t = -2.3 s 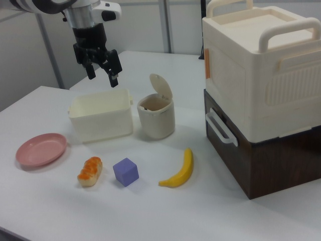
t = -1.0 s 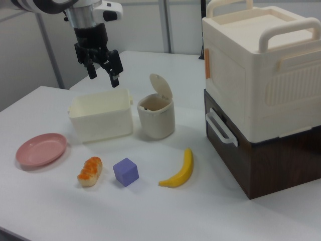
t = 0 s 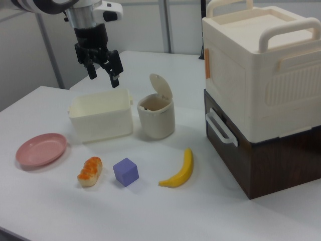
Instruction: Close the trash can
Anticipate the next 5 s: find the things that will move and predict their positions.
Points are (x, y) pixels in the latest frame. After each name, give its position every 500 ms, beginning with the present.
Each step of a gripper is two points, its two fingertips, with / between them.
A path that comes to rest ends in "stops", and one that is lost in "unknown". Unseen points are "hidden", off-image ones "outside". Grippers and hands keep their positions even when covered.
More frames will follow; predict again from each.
gripper: (116, 86)/(95, 79) (116, 86)/(95, 79) (117, 88)/(98, 83) (111, 95)/(108, 95) (132, 91)/(131, 91) (148, 81)/(148, 81) (153, 72)/(152, 72) (158, 64)/(157, 64) (161, 63)/(160, 62) (163, 67)/(163, 66) (164, 72)/(164, 72)

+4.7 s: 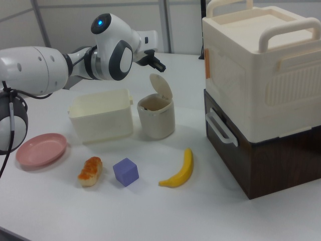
cream trash can lid: (161, 87) (160, 88) (159, 89) (158, 91) (157, 94) (156, 98) (156, 100) stops
gripper: (164, 69)/(164, 69) (163, 74)/(163, 74) (162, 81)/(161, 81) (157, 81)/(157, 81) (157, 85)/(156, 85) (156, 95)/(155, 95) (155, 102)/(155, 102) (154, 106)/(154, 106) (154, 107)/(154, 107) (154, 107)/(154, 107) (159, 97)/(159, 97)

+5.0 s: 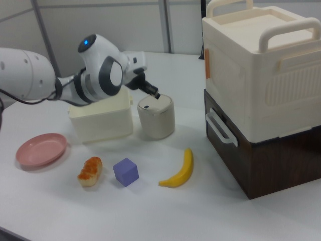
gripper: (159, 98)/(158, 98) (141, 81)/(140, 81) (105, 81)/(105, 81) (98, 86)/(98, 86) (96, 88)/(95, 88) (97, 87)/(97, 86) (101, 83)/(96, 81) (108, 84)/(88, 76) (110, 85)/(89, 77) (109, 83)/(91, 73) (111, 83)/(93, 73)

